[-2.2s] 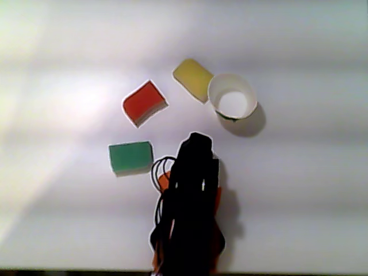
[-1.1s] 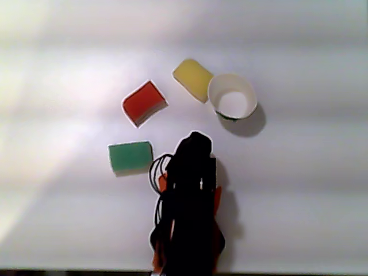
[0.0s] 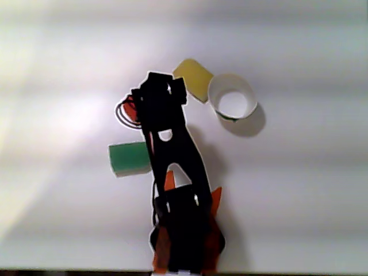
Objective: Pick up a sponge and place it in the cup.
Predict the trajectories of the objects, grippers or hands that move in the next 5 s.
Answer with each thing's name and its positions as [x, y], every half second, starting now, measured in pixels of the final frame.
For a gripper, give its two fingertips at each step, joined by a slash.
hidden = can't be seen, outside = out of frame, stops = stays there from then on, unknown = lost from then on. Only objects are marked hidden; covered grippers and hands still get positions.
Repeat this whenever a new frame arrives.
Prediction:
red sponge: [145, 103] [145, 103] [145, 103] [145, 103] [145, 103] [145, 103] [145, 103] [144, 110] [146, 103] [155, 87] [193, 90]
black robot gripper: [162, 97]/[163, 102] [156, 101]/[157, 107] [150, 102]/[152, 112] [145, 94]/[150, 112] [141, 88]/[147, 112] [146, 91]/[151, 115] [150, 96]/[155, 117] [154, 106]/[156, 118] [153, 98]/[156, 110] [164, 81]/[165, 92] [200, 78]/[199, 90]

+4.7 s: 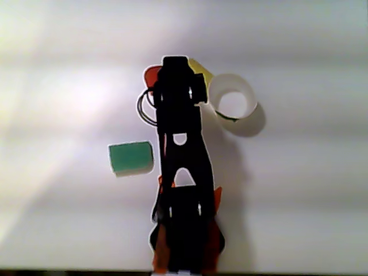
red sponge: [168, 82] [210, 95] [226, 109] [231, 95] [229, 97] stops
black robot gripper: [177, 72]/[177, 85] [215, 82]/[213, 94] [231, 102]/[228, 113] [235, 91]/[232, 102] [237, 85]/[232, 103] [219, 91]/[214, 108] [202, 109]/[201, 121] [200, 110]/[200, 117] [202, 103]/[202, 109] [191, 134]/[193, 140] [191, 134]/[193, 140]

